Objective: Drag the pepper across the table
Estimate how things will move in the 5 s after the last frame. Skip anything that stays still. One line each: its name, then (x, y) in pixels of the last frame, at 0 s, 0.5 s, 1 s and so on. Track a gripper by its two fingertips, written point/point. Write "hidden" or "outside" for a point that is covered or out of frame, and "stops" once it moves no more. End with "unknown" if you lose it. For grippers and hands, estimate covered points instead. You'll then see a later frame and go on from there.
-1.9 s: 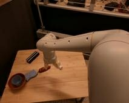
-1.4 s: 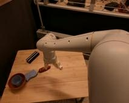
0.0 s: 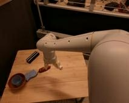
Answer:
robot's right gripper: (45, 67)/(58, 66) (45, 67)/(58, 65) (47, 66)/(57, 61) (47, 66)/(53, 57) (45, 65)/(48, 55) (42, 64)/(45, 54) (44, 72)/(49, 62) (43, 71)/(46, 61) (44, 71)/(46, 62) (43, 71)/(46, 62) (43, 71)/(45, 62)

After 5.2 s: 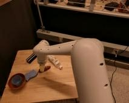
robot's right gripper: (41, 71)/(42, 61) (41, 73)/(37, 64) (44, 74)/(40, 65) (41, 75)/(37, 65) (41, 74)/(38, 65) (43, 73)/(40, 64) (42, 73)/(39, 65) (42, 72)/(40, 66) (42, 72)/(40, 65) (43, 72)/(41, 65) (44, 73)/(42, 66)

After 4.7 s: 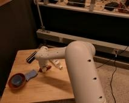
dark red pepper: (45, 69) (46, 69) (46, 69) (46, 69) (46, 69) (46, 70) (46, 70) (49, 70) (53, 69) (56, 69) (60, 69)
robot's right gripper: (43, 73)/(42, 66) (45, 73)/(43, 66) (48, 73)/(46, 66) (49, 73)/(48, 66) (49, 73)/(47, 67) (48, 71)/(47, 69) (48, 71)/(47, 69) (51, 71)/(51, 69) (55, 71)/(55, 69) (58, 71)/(58, 69) (61, 72)/(61, 69)

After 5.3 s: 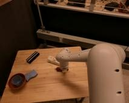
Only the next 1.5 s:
dark red pepper: (62, 70) (65, 71) (68, 71) (68, 71)
robot's right gripper: (64, 72)/(64, 70) (67, 73)/(67, 70) (69, 74)/(69, 68) (69, 77)/(70, 65)

